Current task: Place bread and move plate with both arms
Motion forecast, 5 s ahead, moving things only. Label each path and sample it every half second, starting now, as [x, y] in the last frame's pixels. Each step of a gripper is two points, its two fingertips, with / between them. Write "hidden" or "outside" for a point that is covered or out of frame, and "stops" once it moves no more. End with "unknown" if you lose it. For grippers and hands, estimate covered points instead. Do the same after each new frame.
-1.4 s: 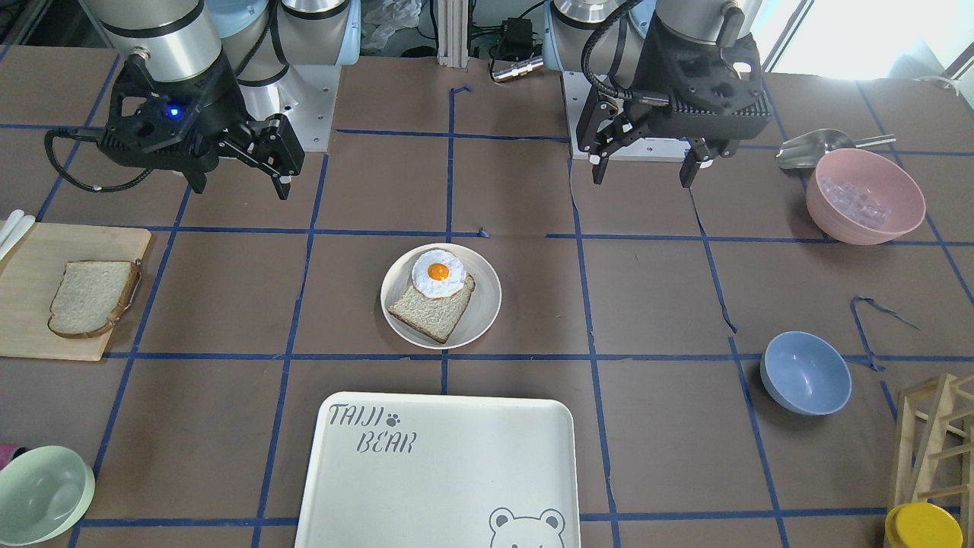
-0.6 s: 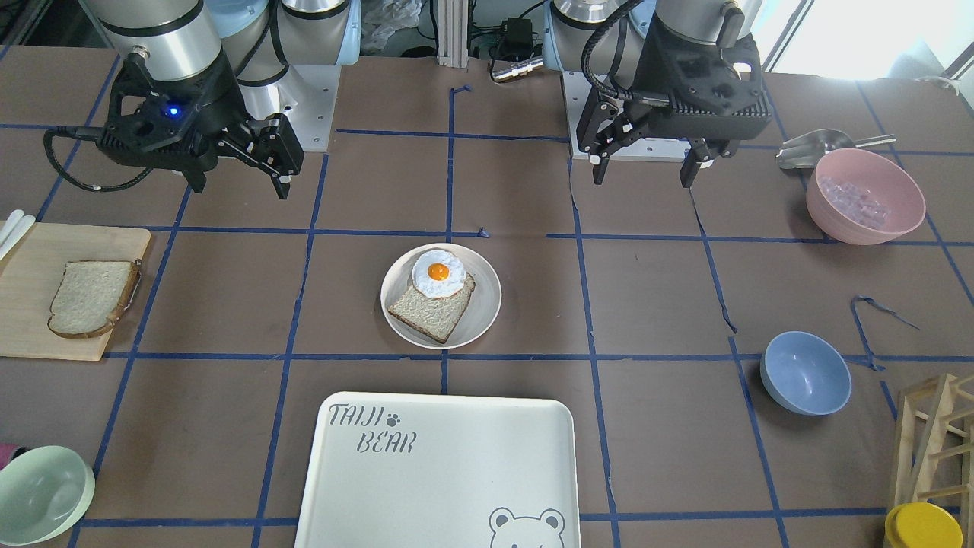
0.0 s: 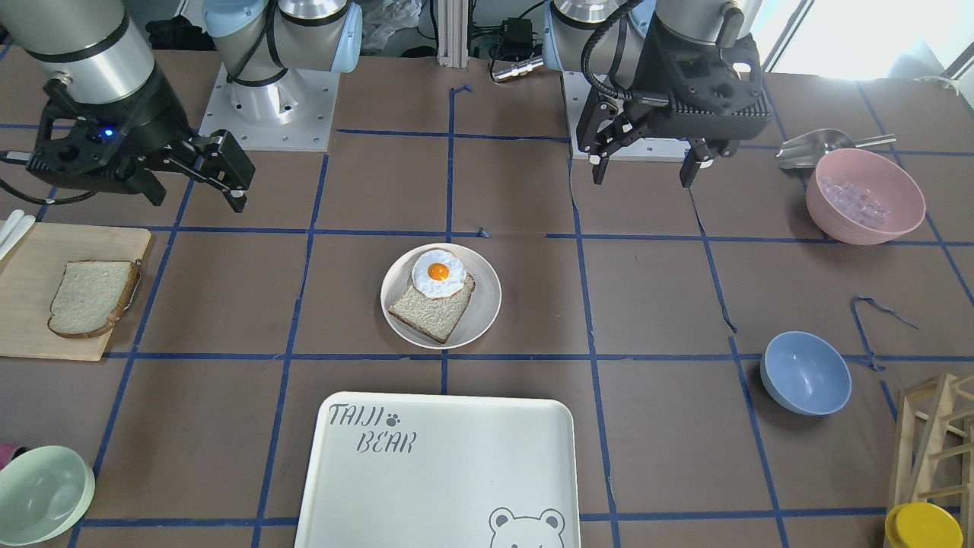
robot's right gripper: [238, 205]/[165, 198] [143, 223]/[79, 213] [74, 254]/[19, 247] [70, 280]/[19, 279] [78, 291]/[34, 291] [92, 293]/[51, 292] [90, 292]/[63, 292] [80, 290]/[69, 290] [73, 290]/[71, 290] [66, 287]/[65, 287] [54, 272]/[53, 272]

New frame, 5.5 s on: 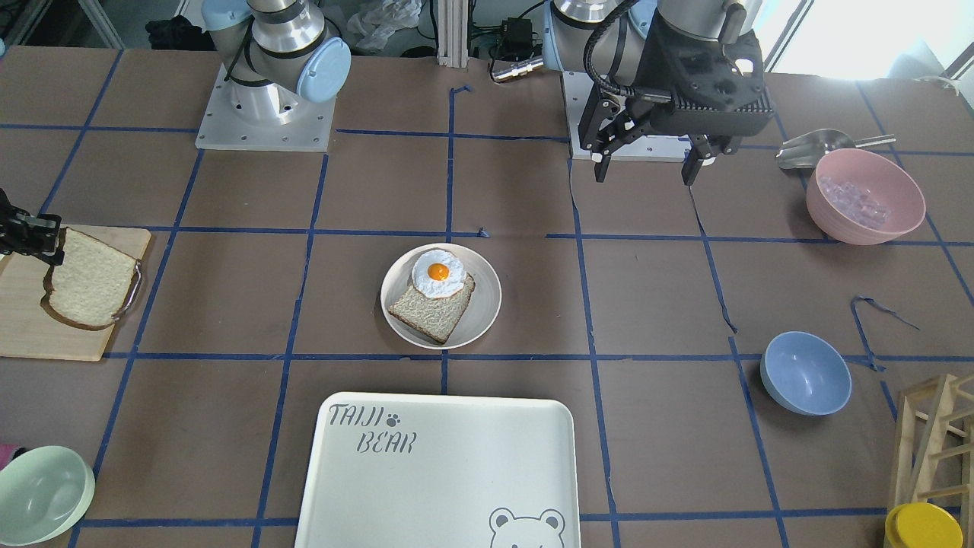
plain bread slice: [90, 279] [203, 282] [316, 286] [419, 289] [443, 286] [448, 286] [444, 287] stops
robot's right gripper: [61, 260]/[60, 260] [118, 257]/[117, 257] [286, 253]/[285, 254] [394, 264]/[394, 264] [426, 263]/[425, 263] [428, 260]/[427, 260] [426, 260]/[424, 261] [413, 271]/[384, 275] [375, 262]/[309, 263] [302, 210]/[225, 203] [274, 198]/[194, 192]

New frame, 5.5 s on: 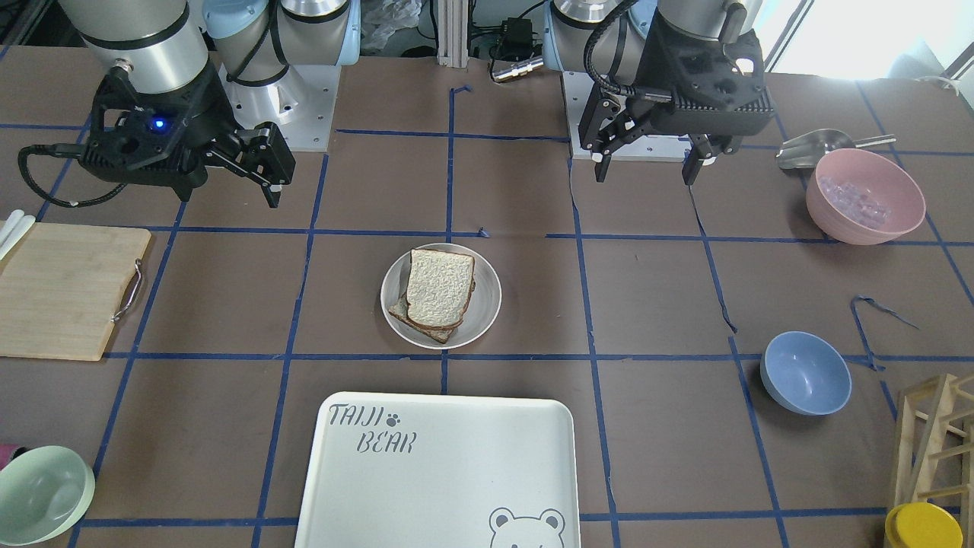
robot's left gripper: [674, 176]/[596, 175] [673, 177]/[596, 176] [671, 178]/[594, 177] [670, 178]/[594, 177] [671, 176]/[594, 175] [671, 174]/[594, 173] [666, 172]/[591, 172] [662, 177]/[587, 180] [644, 181]/[572, 190] [561, 209]/[499, 218] [515, 245]/[462, 249]

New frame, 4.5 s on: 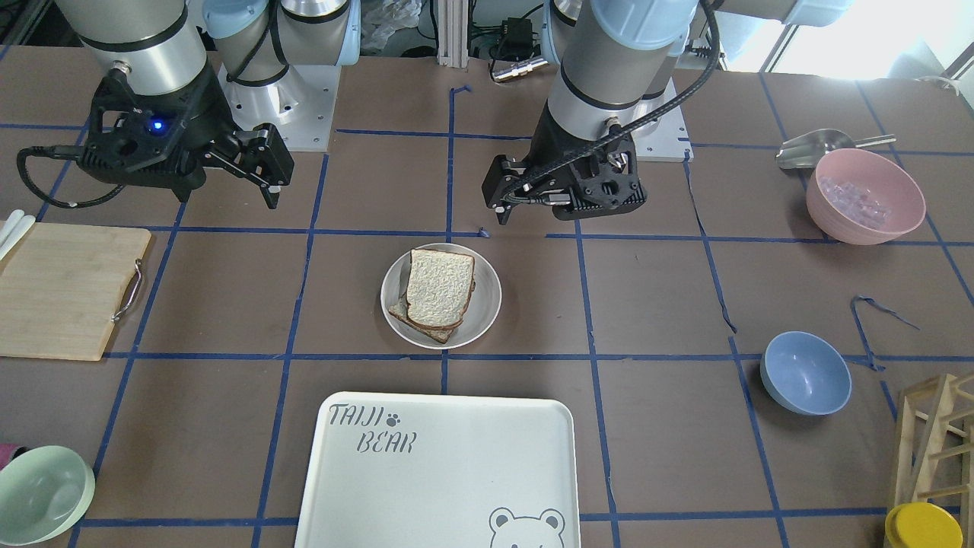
plain bread slice: [440, 289] [440, 289] [440, 289] [440, 289] [440, 289] [439, 294] [439, 302] [438, 309] [440, 362] [443, 422] [445, 442]
round white plate: [441, 295] [441, 295] [441, 295] [441, 295] [441, 295] [440, 301] [439, 309] [437, 317] [437, 370] [437, 431] [434, 447]
egg-topped bread slice: [432, 304] [432, 304] [432, 304] [432, 304] [432, 304] [431, 311] [430, 320] [428, 329] [428, 385] [429, 447] [429, 463]
robot's left gripper: [568, 206]/[504, 215] [517, 242]/[463, 246] [490, 267]/[442, 267] [510, 284]/[463, 282] [528, 293]/[485, 294] [514, 296]/[496, 296] [506, 297]/[500, 297] [496, 300]/[493, 299] [499, 330]/[497, 330] [502, 398]/[500, 398] [499, 446]/[496, 447]

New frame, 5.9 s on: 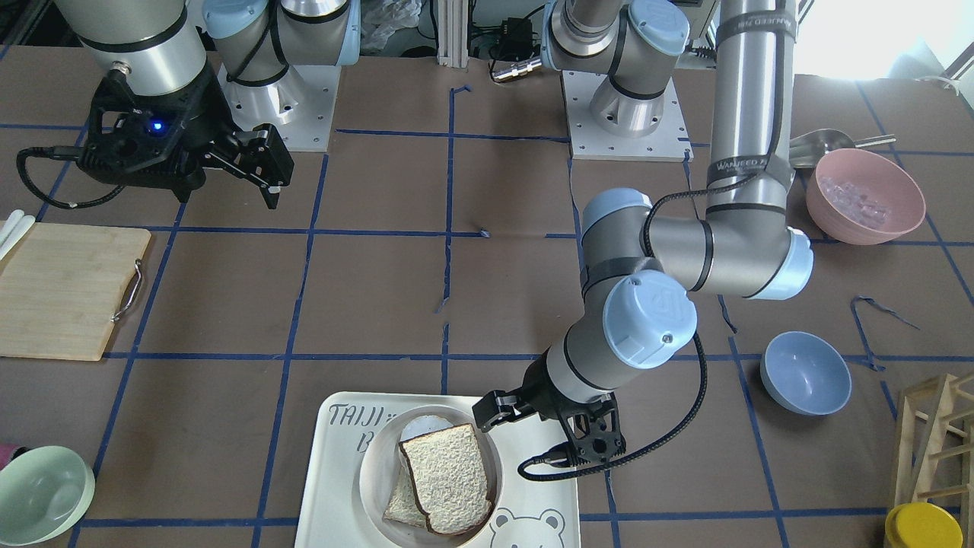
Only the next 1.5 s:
robot's left gripper: [531, 417]/[489, 426] [576, 301]/[513, 307] [640, 193]/[569, 190] [666, 178]/[593, 175]

